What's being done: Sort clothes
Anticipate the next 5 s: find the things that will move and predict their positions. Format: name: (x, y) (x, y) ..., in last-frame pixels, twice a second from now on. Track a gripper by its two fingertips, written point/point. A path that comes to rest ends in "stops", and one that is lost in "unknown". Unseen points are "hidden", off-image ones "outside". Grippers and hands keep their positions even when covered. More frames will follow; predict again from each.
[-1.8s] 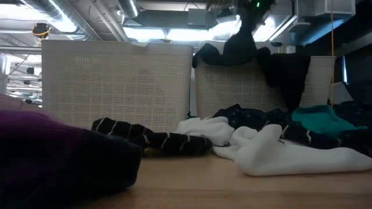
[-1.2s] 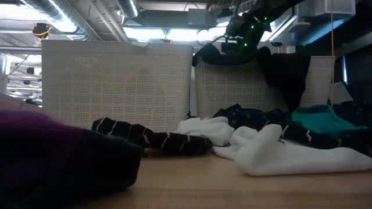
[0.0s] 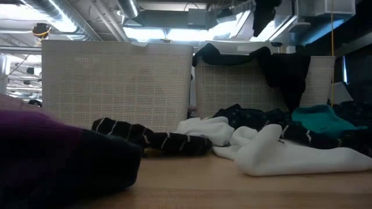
black garment: (262, 69) (262, 69) (261, 65) (257, 48) (239, 51) (226, 50) (219, 50) (216, 51) (228, 53) hidden hidden
robot's left gripper: outside outside outside outside outside outside (120, 0)/(120, 1) stops
robot's right gripper: (254, 29)/(255, 35) (307, 38)/(304, 43) (302, 88)/(300, 85) (254, 42)/(259, 36) (257, 58)/(263, 51) (236, 32)/(236, 37) (223, 47)/(224, 47) (211, 56)/(213, 54) (220, 49)/(221, 48) (239, 64)/(241, 62) (241, 64)/(245, 59)

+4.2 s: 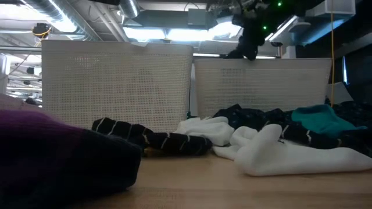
white mesh laundry basket: (262, 92) (264, 93) (267, 93) (269, 93) (271, 89) stops
white sock with tag: (205, 131) (205, 131) (205, 131) (205, 131) (205, 131) (204, 132) (204, 132) (204, 132) (203, 133) (202, 133) (198, 123)
robot's left gripper: (119, 3)/(119, 4) (119, 3)/(119, 3) (120, 3)/(119, 3) (120, 2)/(119, 3) (120, 2)/(119, 3) (120, 2)/(119, 1) outside (113, 9)/outside (109, 6)/outside stops
robot's right gripper: (236, 54)/(236, 53) (237, 64)/(241, 60) (244, 68)/(248, 64) (249, 74)/(249, 72) (254, 61)/(252, 64) (252, 27)/(253, 33) outside outside/(236, 5) (208, 110)/(209, 104) (202, 130)/(203, 125) (200, 117)/(200, 116)

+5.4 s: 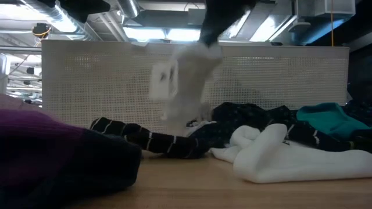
white sock with tag: (187, 83) (193, 38) (208, 32) (224, 26) hidden hidden hidden hidden hidden hidden hidden
robot's right gripper: (198, 51)/(198, 51) outside outside outside (234, 26)/(235, 26) (242, 57)/(249, 53) (224, 13)/(232, 17) outside (255, 15)/(237, 27) (262, 85)/(237, 84) (295, 175)/(259, 156)

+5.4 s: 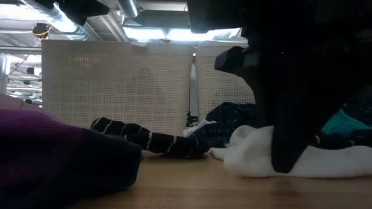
long white sock: (284, 156) (257, 110) (231, 71) (217, 62) (232, 41) (240, 31) (239, 34) hidden hidden hidden hidden
robot's right gripper: (272, 169)/(269, 167) (233, 74)/(232, 74) outside outside outside outside (234, 7)/(234, 7) (245, 52)/(245, 52) (248, 71)/(254, 67) (238, 51)/(249, 48) (225, 9)/(234, 13)

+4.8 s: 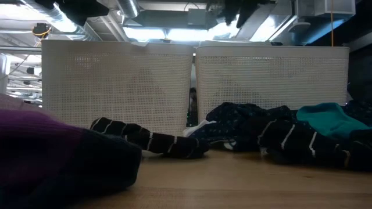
white striped sock with dark toe: (206, 133) (206, 133) (206, 133) (206, 133) (206, 133) (206, 136) (204, 130) (199, 107) (203, 77) (220, 37) (238, 9)
robot's right gripper: (228, 26)/(238, 27) outside (221, 3)/(225, 14) (191, 69)/(201, 73) (189, 112)/(202, 110) (191, 127)/(202, 124) (196, 141)/(200, 139) (188, 124)/(189, 124) (184, 58)/(185, 57) (191, 12)/(192, 11) outside

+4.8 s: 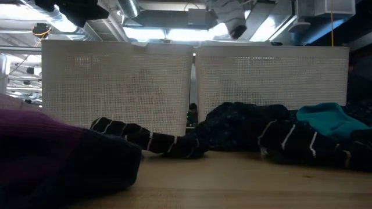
white striped sock with dark toe: (230, 13) (250, 4) (253, 23) hidden hidden hidden hidden hidden hidden hidden hidden
robot's right gripper: outside outside (238, 20)/(239, 19) (249, 58)/(250, 57) (248, 69)/(254, 64) (239, 44)/(249, 40) outside/(245, 5) (274, 37)/(279, 39) (309, 98)/(313, 94) (266, 122)/(276, 118) (277, 157)/(282, 154)

